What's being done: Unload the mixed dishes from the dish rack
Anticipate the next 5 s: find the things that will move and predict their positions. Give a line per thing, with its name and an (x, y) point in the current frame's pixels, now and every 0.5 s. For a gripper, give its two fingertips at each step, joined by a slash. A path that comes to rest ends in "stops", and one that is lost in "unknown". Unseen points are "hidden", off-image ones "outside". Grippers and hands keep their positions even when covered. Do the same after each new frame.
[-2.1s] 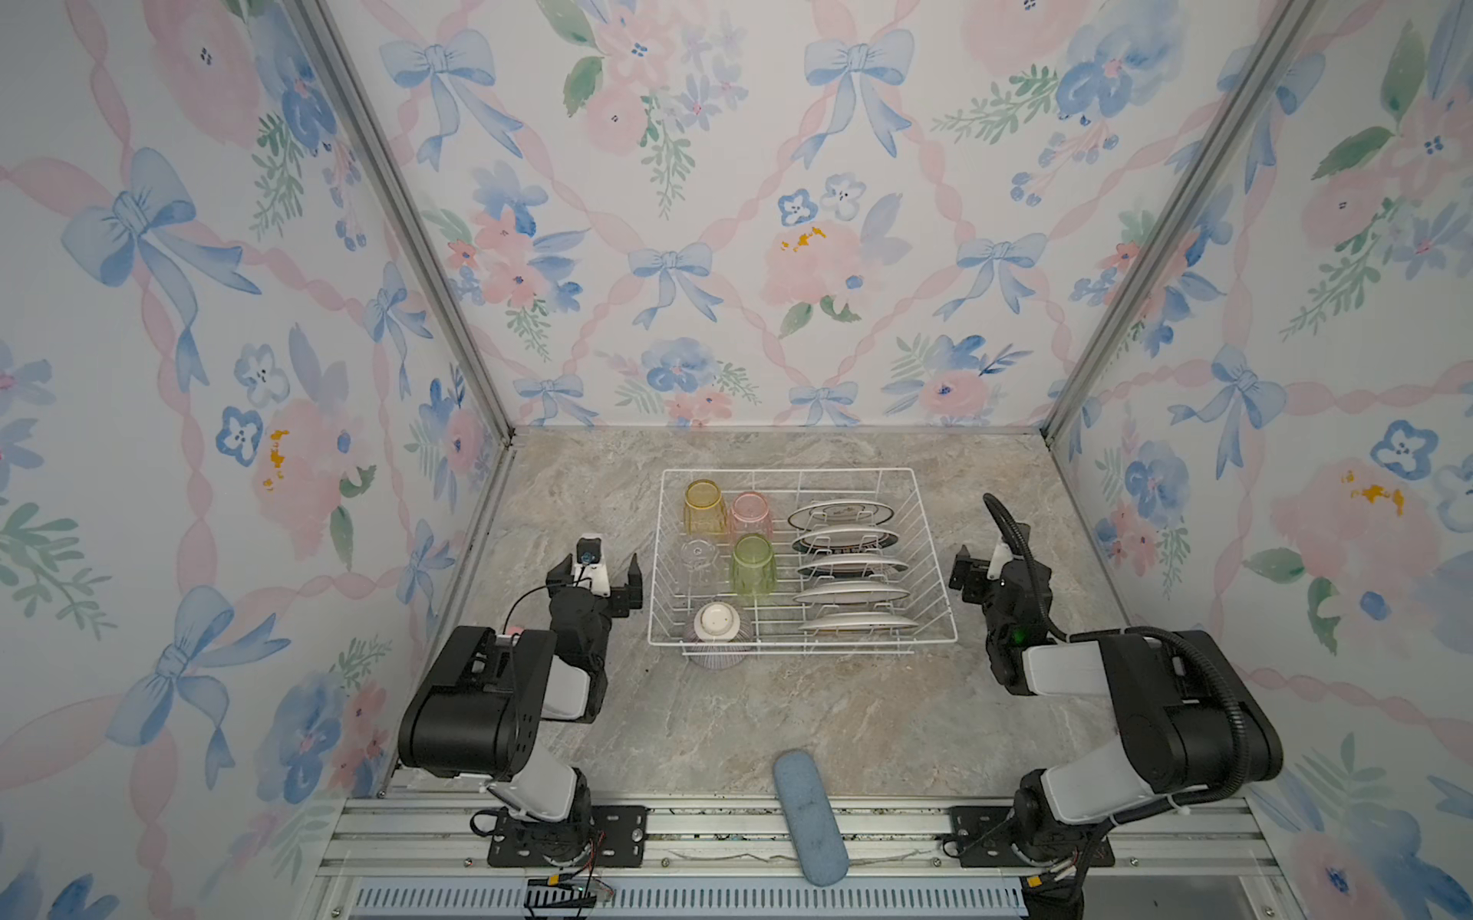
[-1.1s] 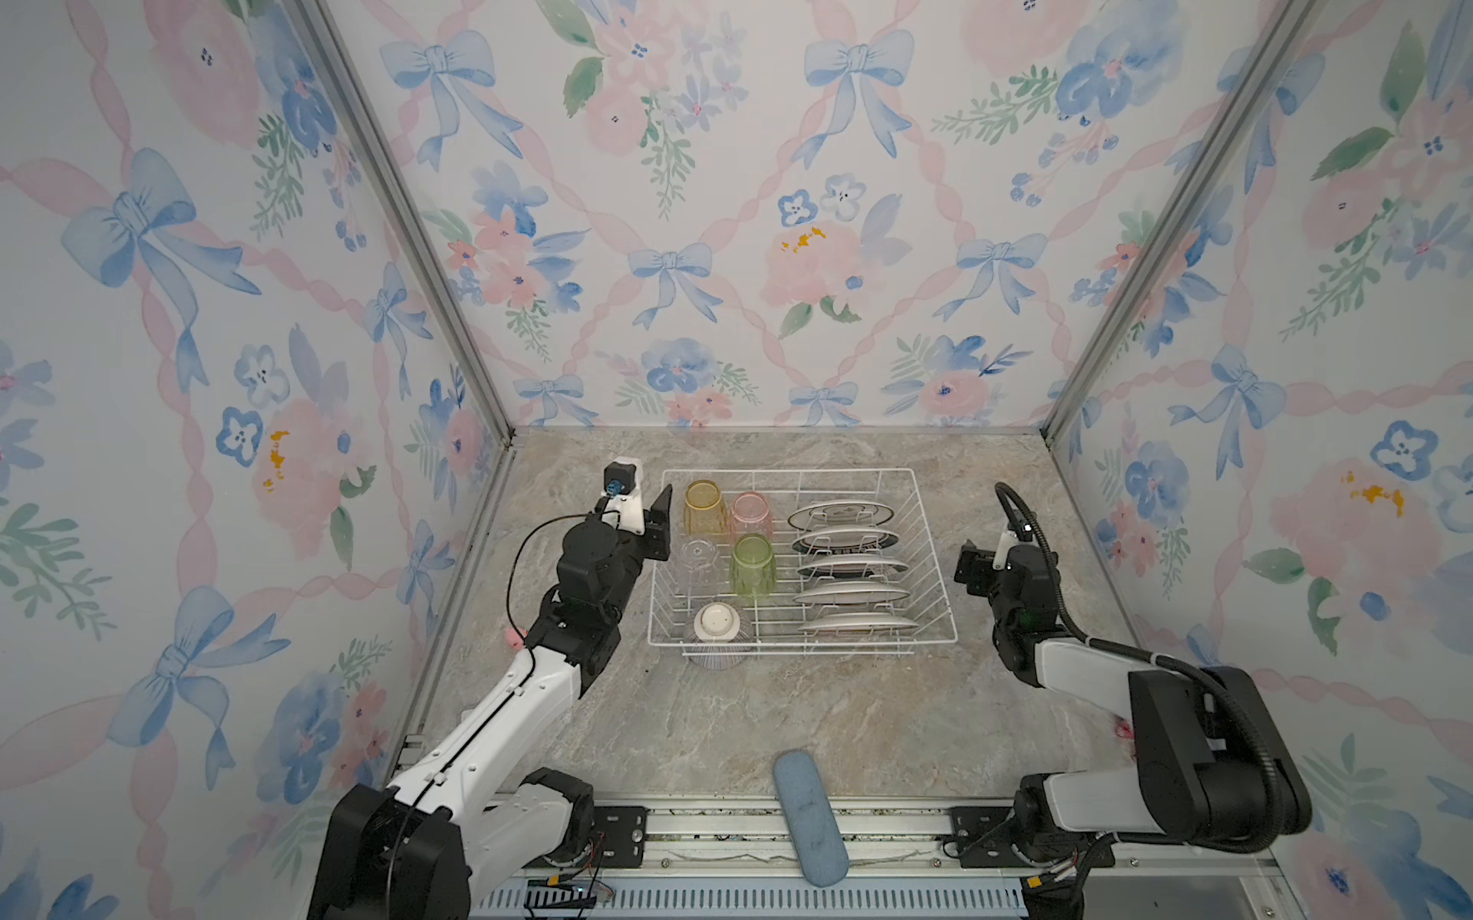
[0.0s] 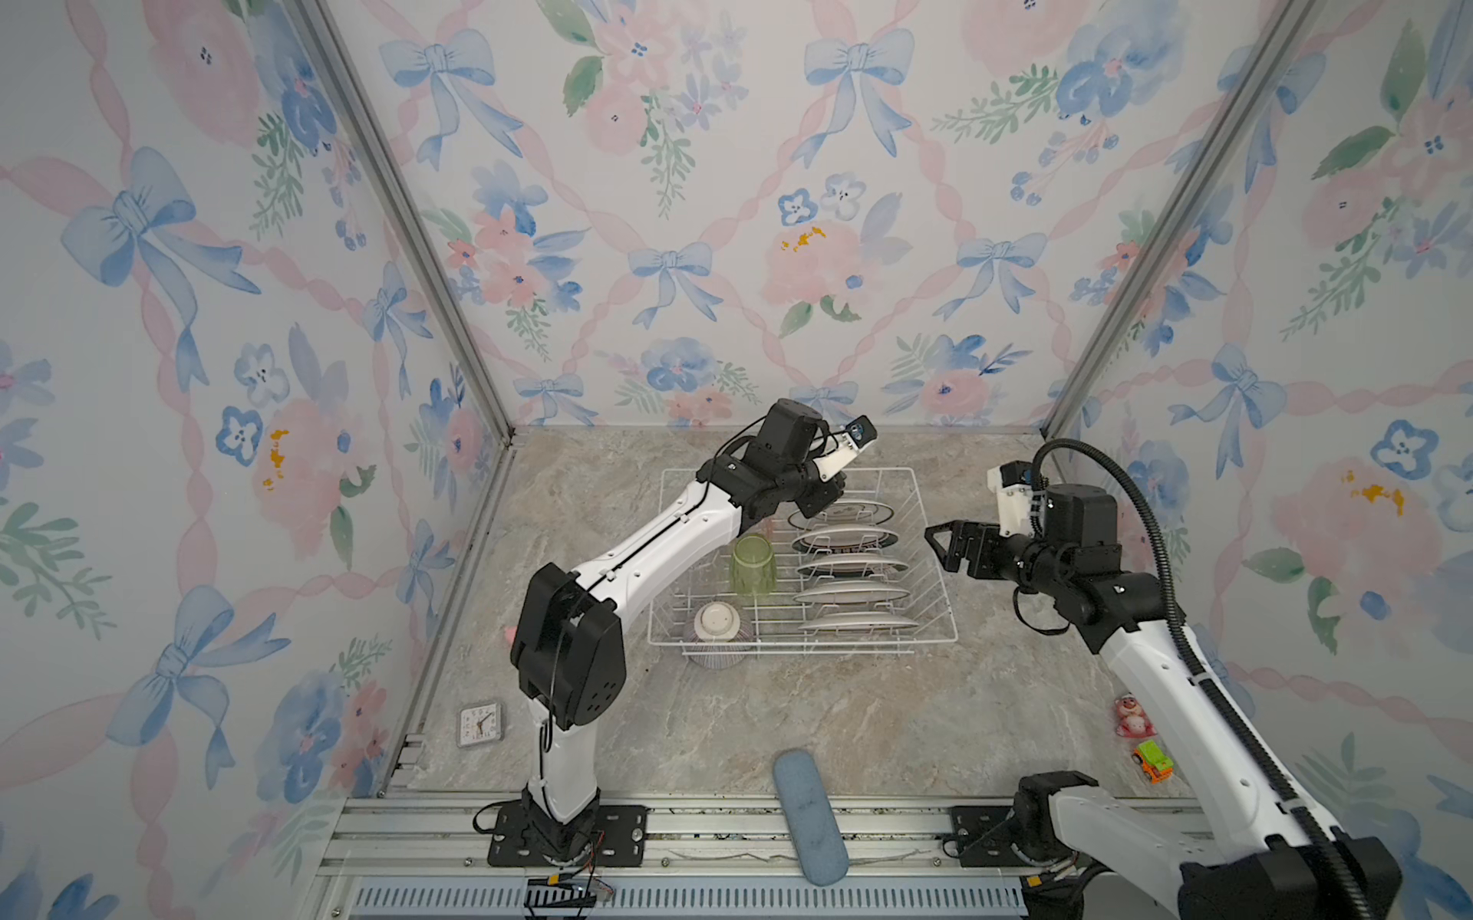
white plate with thin black rim: (840, 515) (840, 515) (840, 515) (840, 514) (842, 511) (843, 507) (847, 498) (853, 454) (865, 445) (879, 471) (889, 482)
robot's left gripper: (836, 468)/(842, 477) (841, 484)/(846, 494) (843, 492)/(849, 506) (842, 493)/(846, 505) (840, 488)/(840, 490) (841, 485)/(841, 486) (846, 477)/(846, 479) (842, 426)/(842, 427) (822, 412)/(823, 413) (845, 450)/(846, 451) (853, 454)/(854, 455)
robot's right gripper: (926, 533)/(973, 536) (925, 526)/(971, 530) (923, 525)/(970, 529) (923, 524)/(969, 528) (924, 524)/(970, 528) (925, 525)/(971, 529) (928, 528)/(974, 533) (929, 523)/(972, 529) (928, 518)/(940, 526) (920, 495)/(918, 499) (910, 492)/(910, 492)

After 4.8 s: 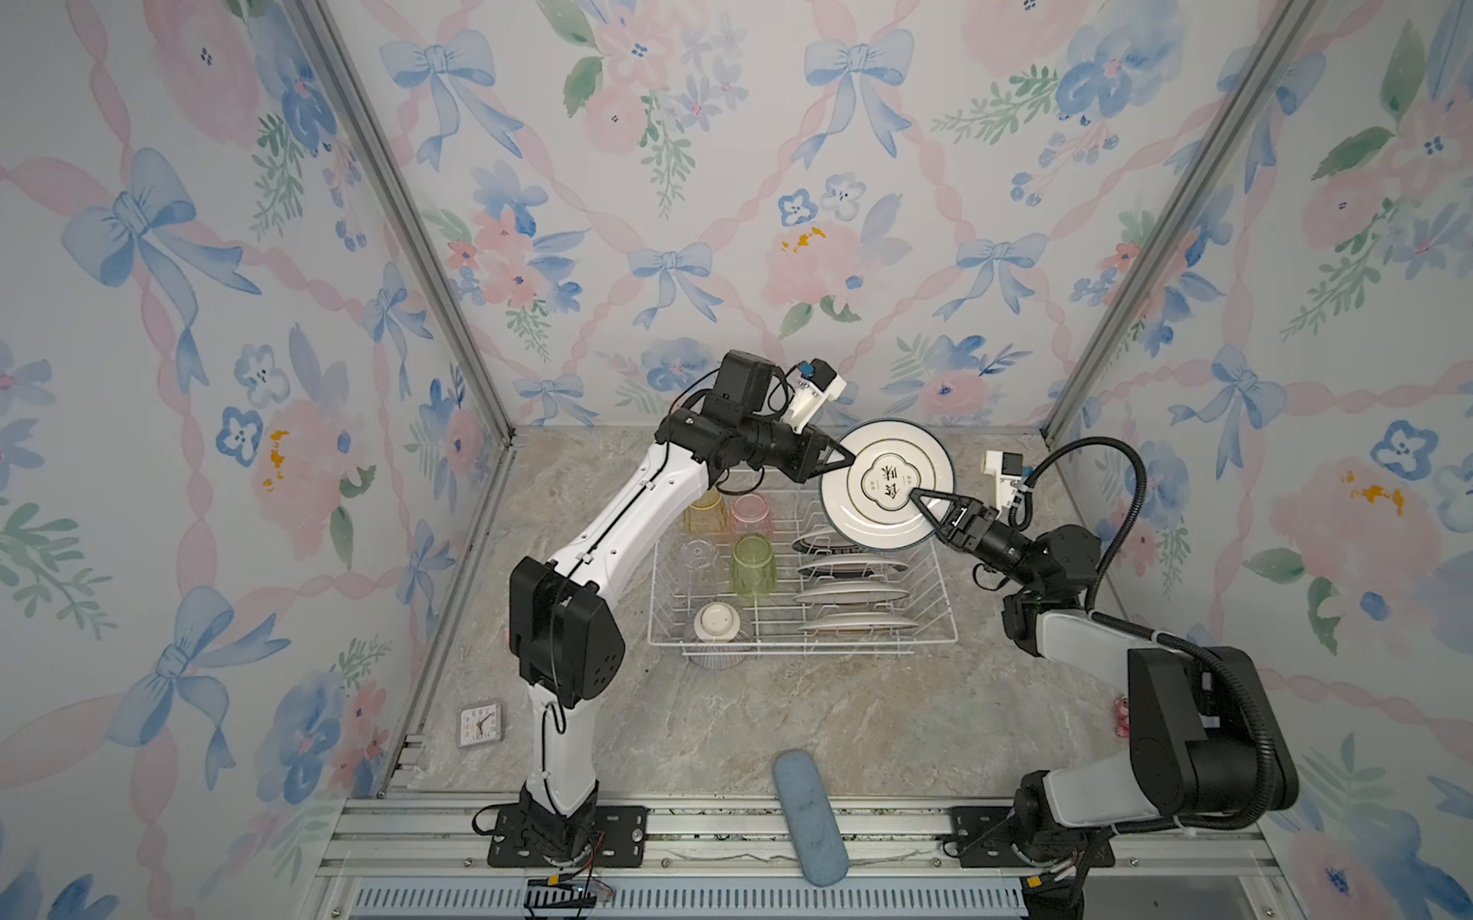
white plate with thin black rim: (886, 483) (919, 478) (999, 492) (997, 548) (990, 551) (984, 557) stops
robot's left gripper: (850, 459)/(851, 459) (852, 475)/(860, 481) (776, 512)/(792, 523) (777, 523)/(789, 531) (788, 533)/(800, 541) (795, 537)/(806, 546) (790, 546)/(802, 556) (791, 536)/(804, 546) (810, 513)/(823, 527) (834, 520)/(846, 539) (841, 514)/(851, 533)
robot's right gripper: (911, 492)/(910, 493) (935, 490)/(935, 491) (1032, 514)/(1033, 515) (1018, 559)/(1020, 561) (1006, 565)/(1012, 573) (1000, 574)/(1012, 587) (998, 573)/(1013, 589) (999, 573)/(1017, 591) (1009, 563)/(1036, 582) (984, 548)/(1017, 561) (991, 547)/(1026, 561)

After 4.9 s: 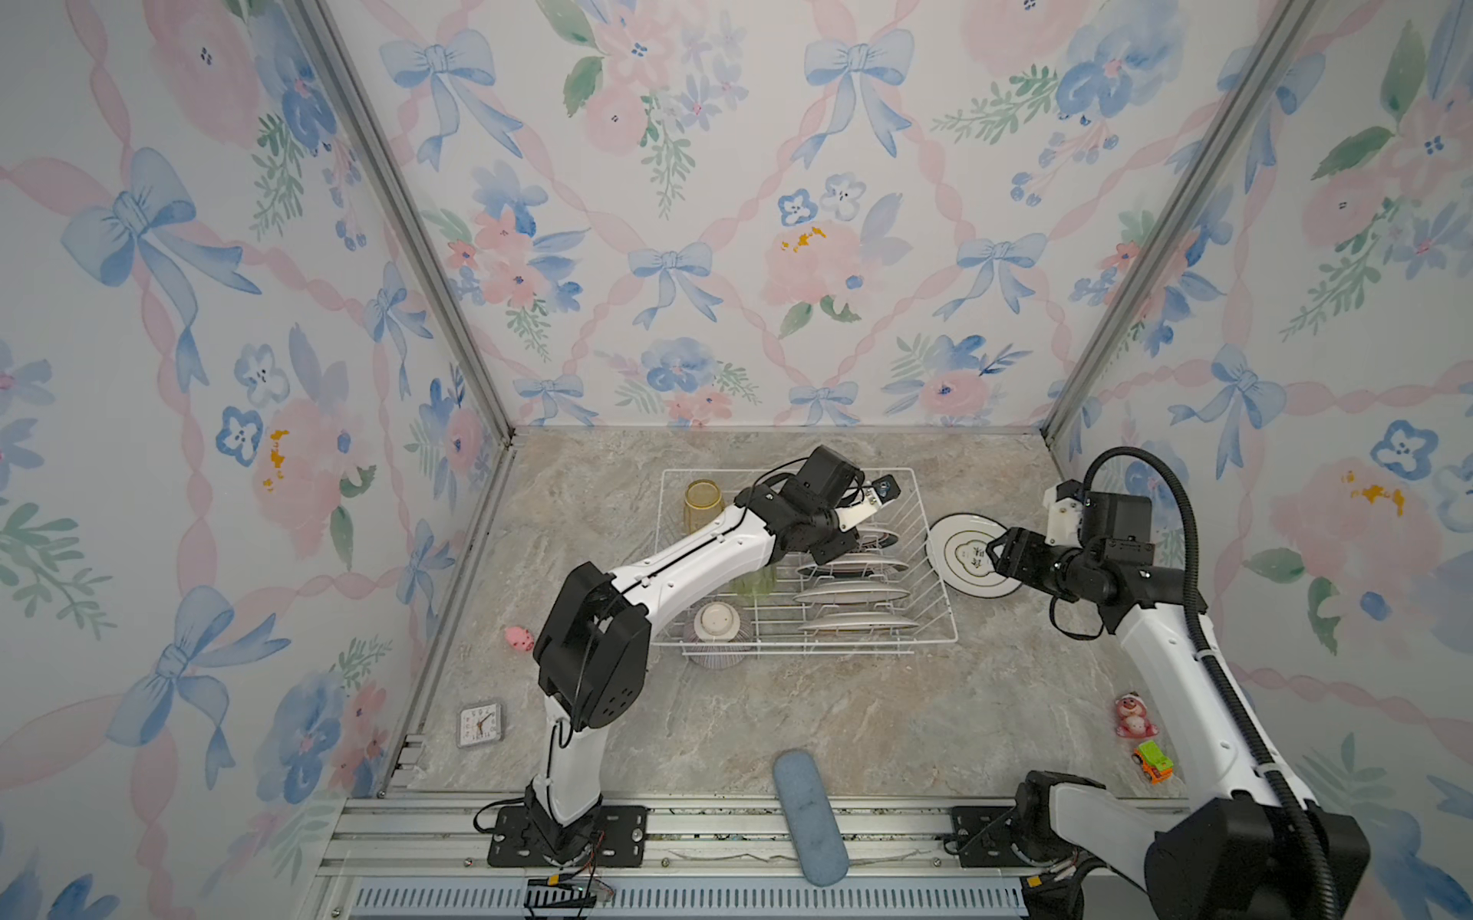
plate with green and red rim: (845, 540) (847, 537) (847, 535) (847, 530) (847, 507) (852, 474) (871, 474) (892, 498) (907, 513) (913, 519) (949, 513)
robot's left gripper: (841, 517)/(851, 535) (846, 519)/(849, 526) (844, 514)/(844, 515) (842, 513)/(843, 515) (840, 489)/(841, 490) (824, 449)/(825, 450) (841, 457)/(842, 457) (854, 481)/(855, 482) (873, 494)/(874, 495) (876, 495)/(876, 495) (846, 492)/(854, 498)
robot's right gripper: (989, 548)/(1024, 561) (997, 545)/(1032, 559) (995, 544)/(1030, 558) (997, 543)/(1031, 557) (991, 542)/(1025, 555) (972, 536)/(1001, 546) (933, 531)/(952, 533) (930, 523)/(943, 522) (929, 520)/(936, 518) (934, 520)/(935, 520) (954, 521)/(956, 522)

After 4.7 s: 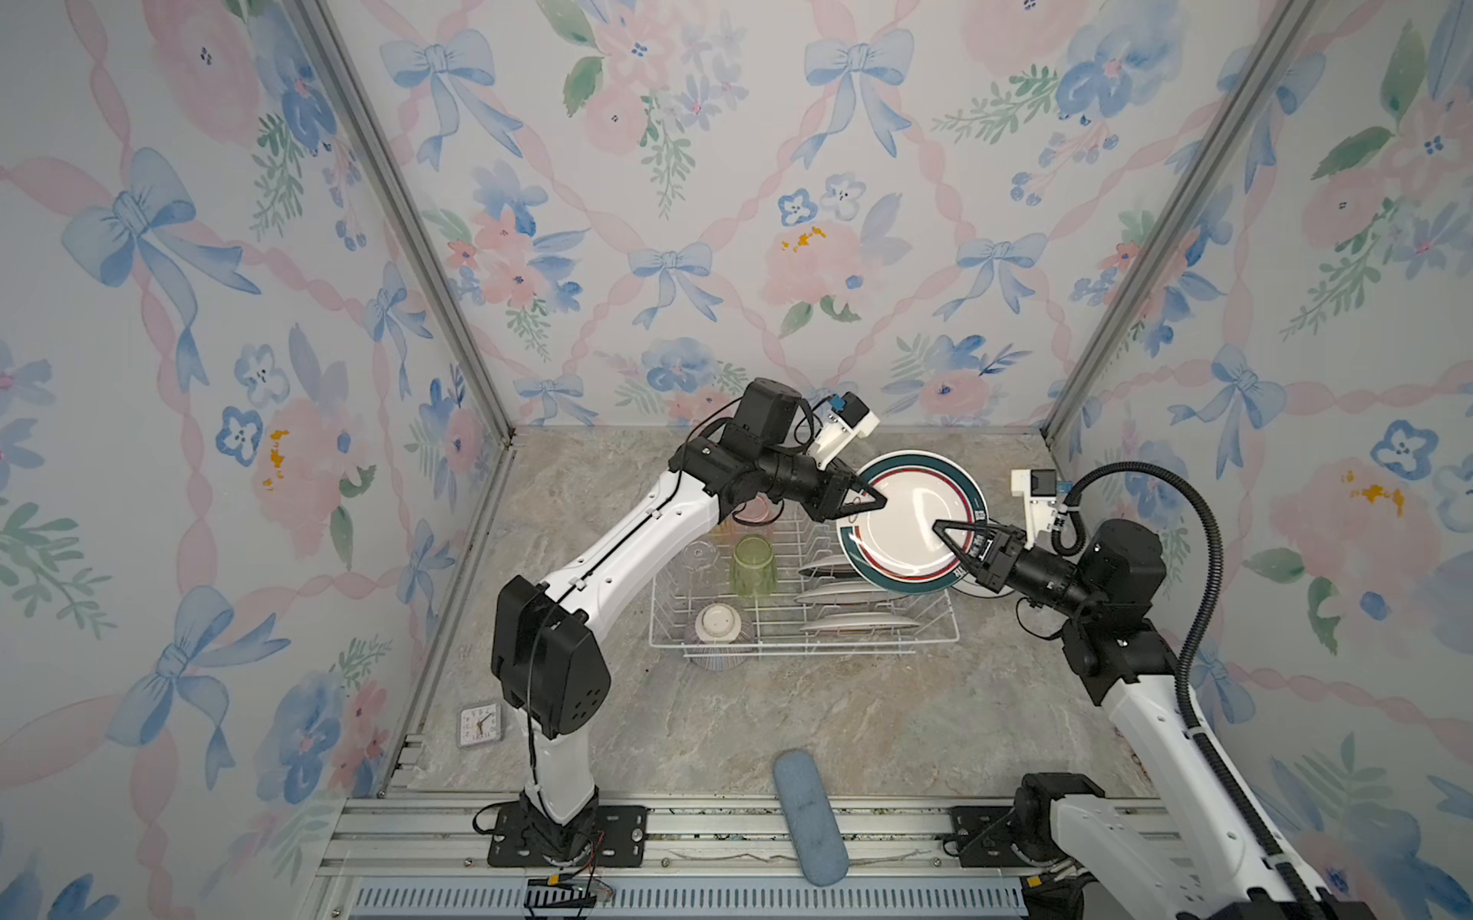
plate with green and red rim: (914, 520) (978, 510) (1017, 529) (1006, 541) (998, 546) (993, 549) (991, 553) (988, 556) stops
robot's left gripper: (877, 496)/(883, 501) (798, 495)/(808, 501) (779, 540)/(789, 547) (789, 537)/(799, 544) (791, 536)/(801, 543) (792, 537)/(802, 543) (791, 538)/(802, 545) stops
robot's right gripper: (935, 524)/(936, 524) (1005, 516)/(1007, 518) (1041, 541)/(1043, 544) (1021, 550)/(1023, 553) (1008, 557)/(1010, 560) (1007, 554)/(1008, 557) (1001, 559)/(1005, 566) (1000, 568)/(1008, 580) (1003, 574)/(1015, 588) stops

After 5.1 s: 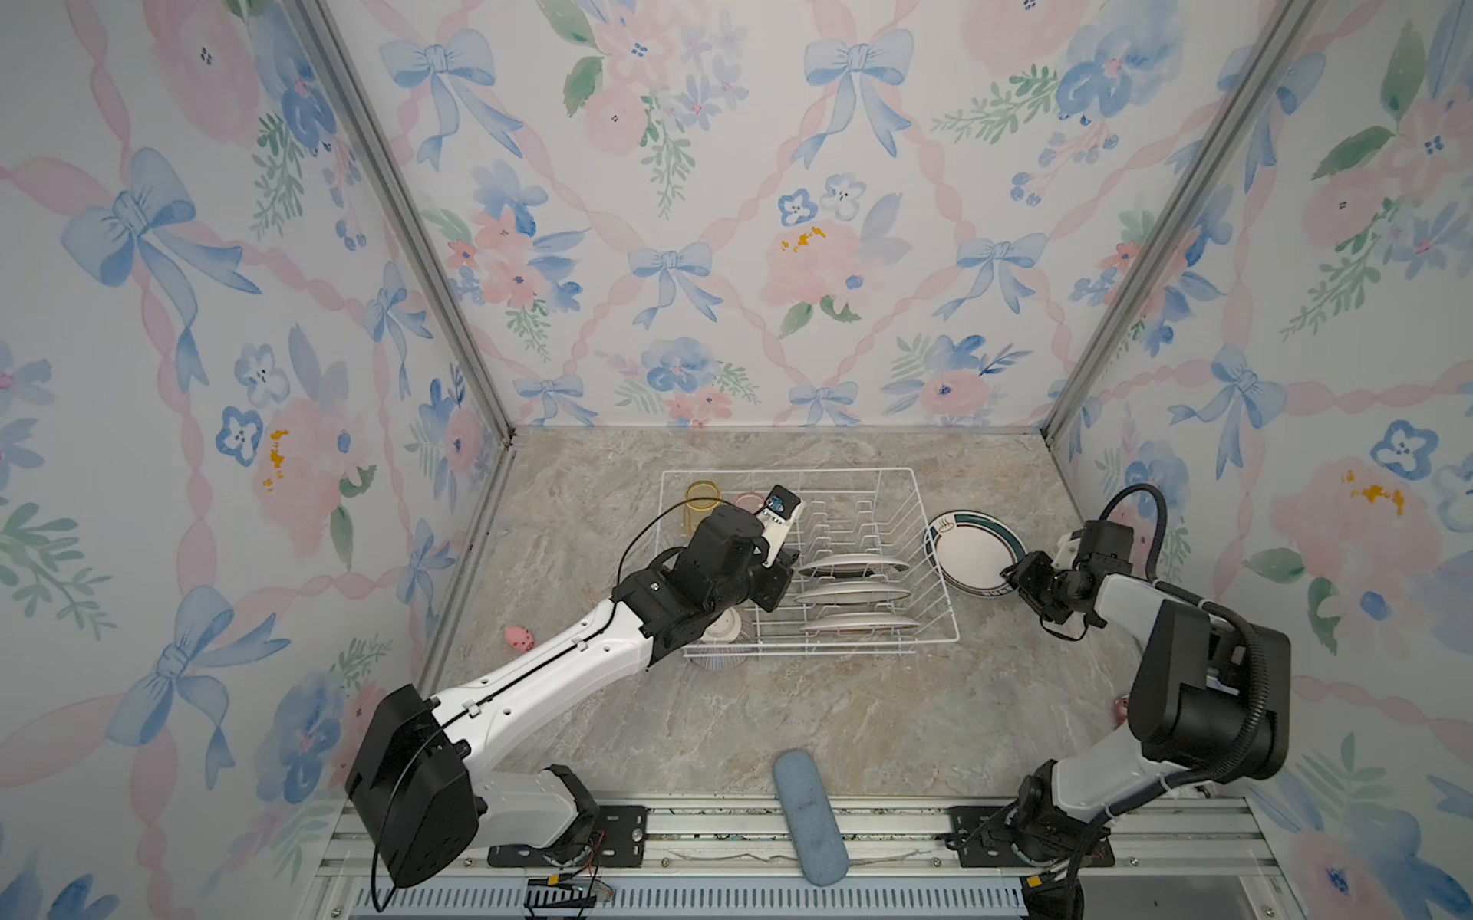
robot's left gripper: (784, 547)/(795, 554) (794, 556)/(806, 566) (834, 575)/(842, 587) (849, 556)/(858, 572) (853, 551)/(861, 567) (846, 535)/(852, 548) (849, 538)/(851, 544) (847, 537)/(847, 538) (846, 536)/(847, 537) (846, 535)/(846, 536) (843, 521)/(843, 522)
robot's right gripper: (1002, 573)/(1020, 592) (1025, 563)/(1049, 587) (1016, 551)/(1048, 572) stops

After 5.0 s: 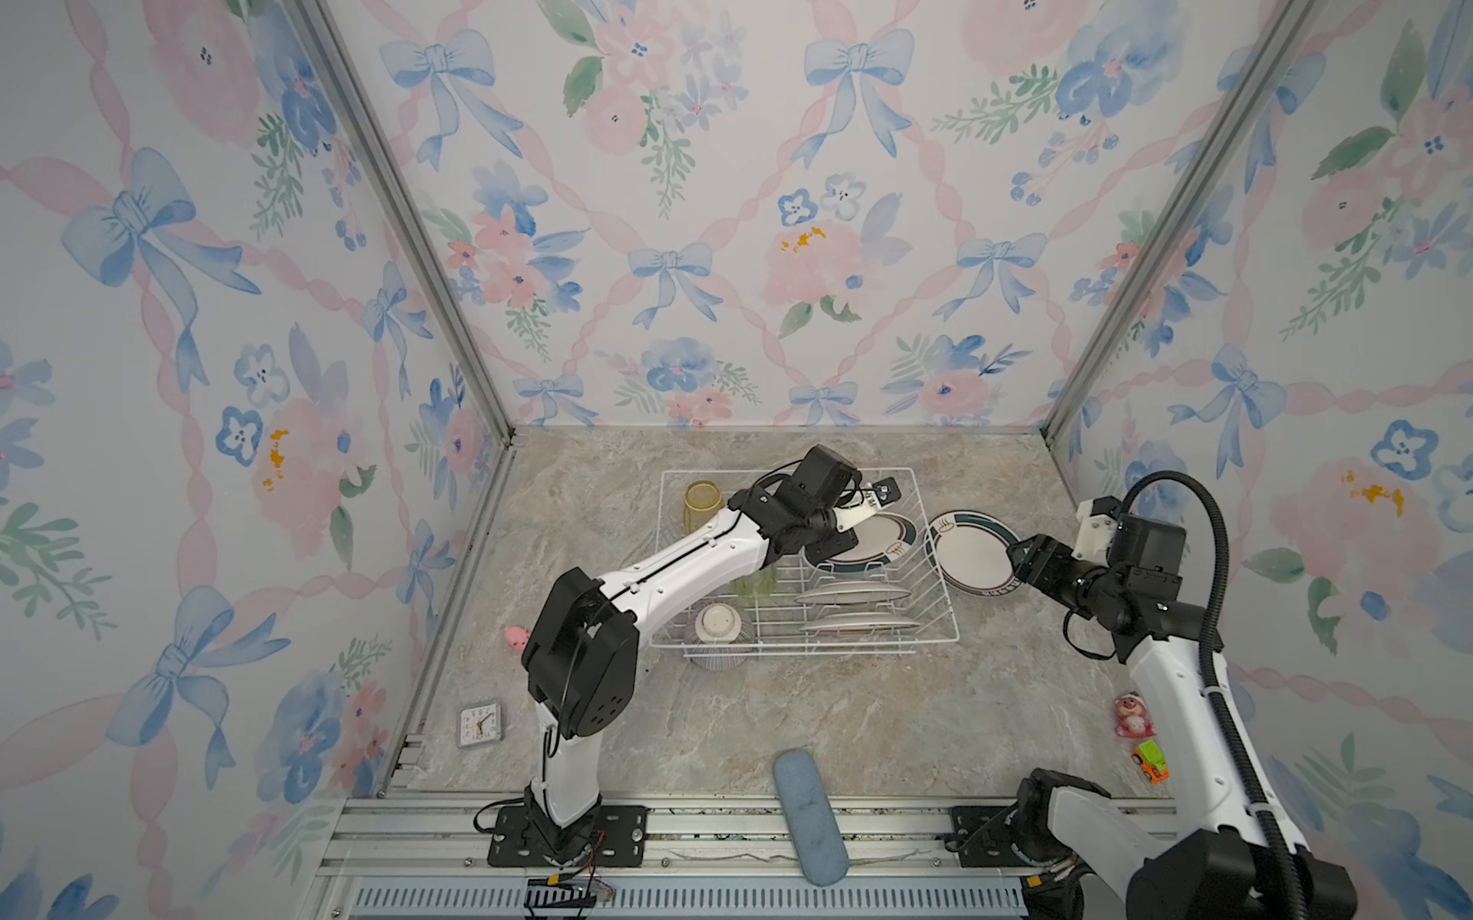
plate with green and red rim: (861, 543) (861, 511) (868, 491) (885, 492) (901, 500) (907, 501) (907, 501) (976, 497) (1018, 525) (1008, 540) (998, 546)
robot's left gripper: (843, 521)/(843, 522) (836, 492)/(837, 493) (833, 470)/(834, 471) (848, 476)/(849, 477) (860, 484)/(861, 484) (865, 484)/(865, 485) (861, 480)/(866, 484) (819, 503)/(827, 509) (798, 542)/(807, 549) stops
robot's right gripper: (1010, 549)/(1043, 568) (1003, 546)/(1035, 564) (972, 532)/(994, 541) (945, 528)/(957, 528) (935, 521)/(942, 519) (935, 515)/(937, 515) (935, 516)/(935, 516) (1000, 516)/(1001, 517) (1038, 546)/(1039, 548) (1024, 557)/(1025, 559) (1012, 562)/(1013, 564)

